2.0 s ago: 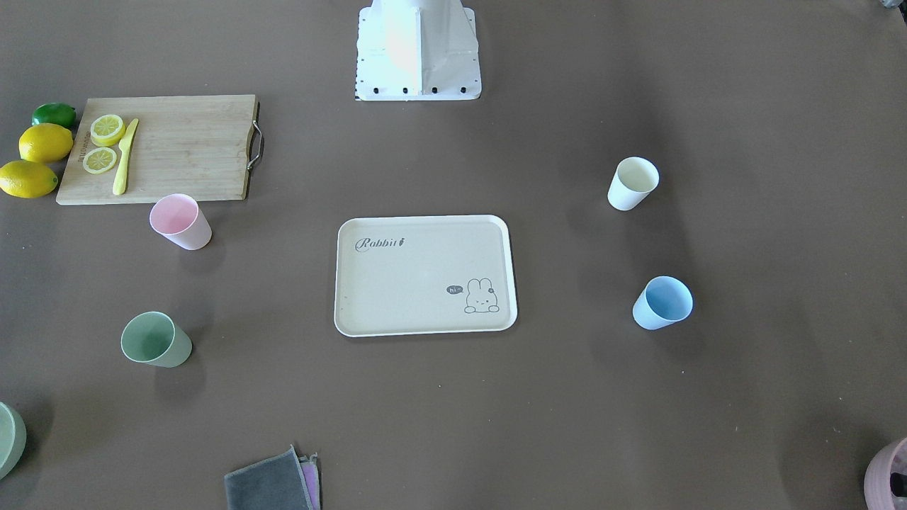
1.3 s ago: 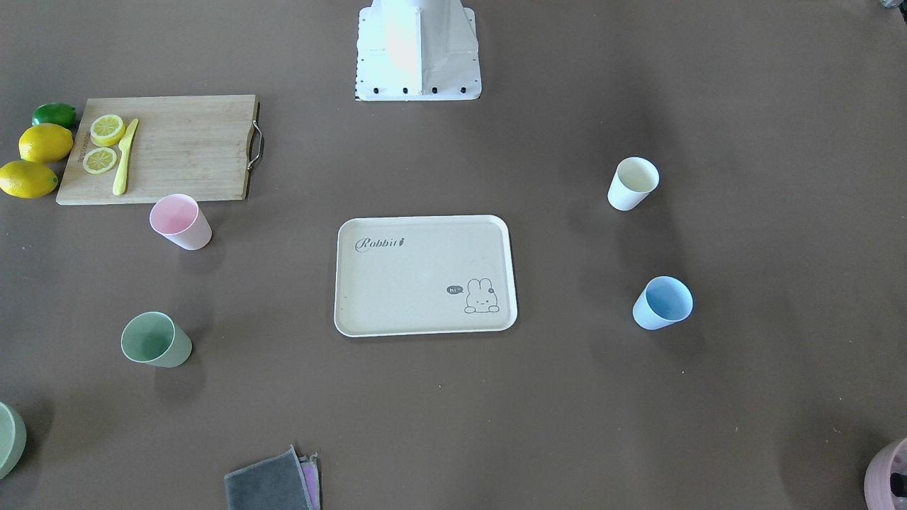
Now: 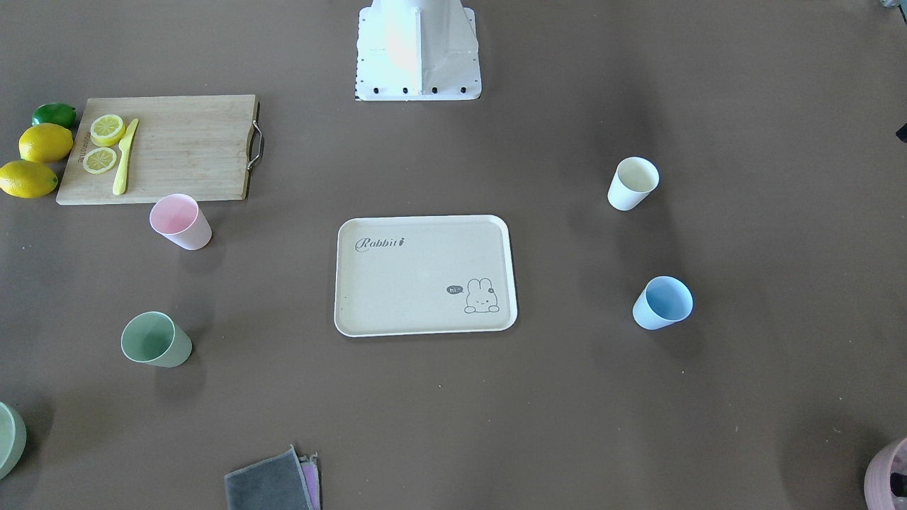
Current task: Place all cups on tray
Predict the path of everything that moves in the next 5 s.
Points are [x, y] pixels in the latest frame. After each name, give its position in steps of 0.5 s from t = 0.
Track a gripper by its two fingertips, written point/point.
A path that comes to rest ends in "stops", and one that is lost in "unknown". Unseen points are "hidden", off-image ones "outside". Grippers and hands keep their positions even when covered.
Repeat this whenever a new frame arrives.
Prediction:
pink cup: [181, 222] [181, 222] [181, 222] [185, 222] [202, 219] [219, 217] [281, 229] [332, 238] [348, 240] [365, 242] [366, 251]
cream cup: [632, 184] [632, 184] [632, 184] [632, 184] [632, 184] [632, 184] [632, 184] [624, 186] [595, 192] [567, 198] [520, 227]
robot's left gripper: outside/[900, 142] outside/[898, 140] outside/[899, 141] outside/[895, 143] [879, 162]/[838, 155] [795, 167]/[755, 164] [724, 176]/[684, 173] [673, 179]/[640, 175] [644, 190]/[638, 190] [595, 195]/[594, 195] [529, 231]/[528, 231]
robot's right gripper: outside [43, 222]/outside [153, 213]/[105, 225] [167, 222]/[129, 231] [165, 219]/[160, 220] [197, 219]/[196, 220] [266, 233]/[264, 233] [319, 241]/[317, 241] [341, 239]/[340, 239] [349, 244]/[348, 244] [355, 241]/[341, 243]

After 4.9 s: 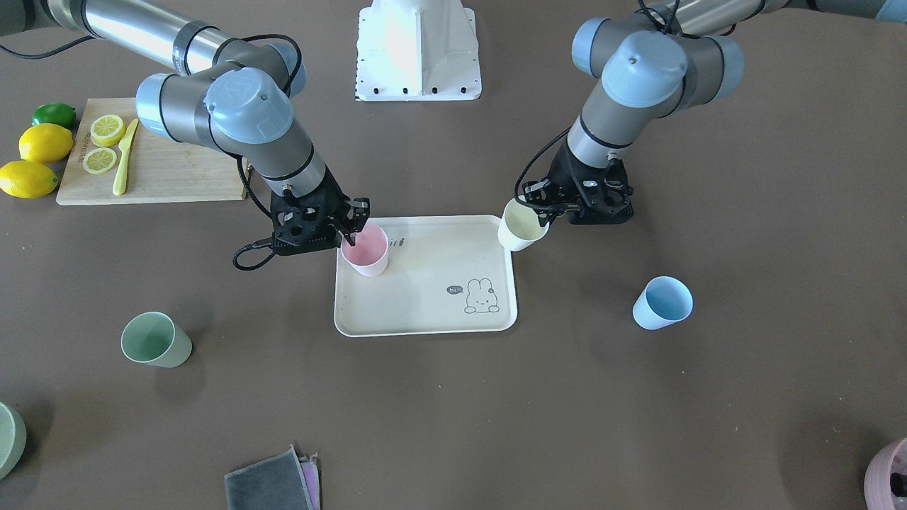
green cup: [156, 340] [156, 340] [156, 340] [155, 340] [154, 339] [153, 339] [215, 324] [280, 308] [336, 294] [348, 288] [356, 283]
cream cup: [523, 225] [507, 232] [490, 239] [482, 242] stops
blue cup: [662, 303] [662, 303] [662, 303] [662, 303] [662, 303] [662, 303] [662, 303] [662, 303] [658, 303] [636, 302] [600, 300]
robot's left gripper: [539, 224]/[538, 224] [503, 242]/[502, 242] [509, 240]/[481, 241] [569, 254]/[514, 253] [603, 264]/[546, 262] [652, 278]/[594, 273] [736, 289]/[678, 282] [737, 307]/[687, 303] [720, 304]/[678, 300] [694, 304]/[677, 302] [623, 301]/[622, 301]
robot's right gripper: [351, 242]/[345, 243] [346, 244]/[299, 251] [234, 286]/[175, 294] [148, 327]/[86, 333] [135, 336]/[75, 339] [138, 333]/[111, 334] [166, 332]/[164, 332] [276, 307]/[274, 307] [317, 291]/[315, 291] [335, 279]/[334, 279] [350, 275]/[326, 278]

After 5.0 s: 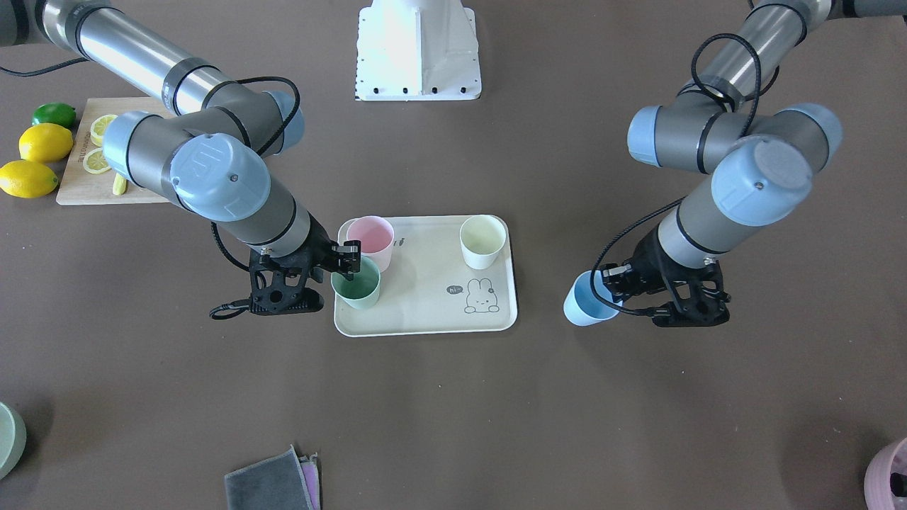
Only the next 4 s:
blue cup: [592, 299] [523, 290] [476, 285] stops
robot's left gripper: [615, 300]/[614, 300] [527, 288]/[526, 288] [493, 284]/[490, 284] [590, 298]/[543, 298] [755, 304]/[697, 297] outside/[854, 254] outside outside outside
robot's right gripper: [350, 276]/[323, 278] [320, 288]/[264, 293] [283, 298]/[227, 304] [238, 314]/[179, 320] [102, 334]/[36, 345] outside outside outside outside

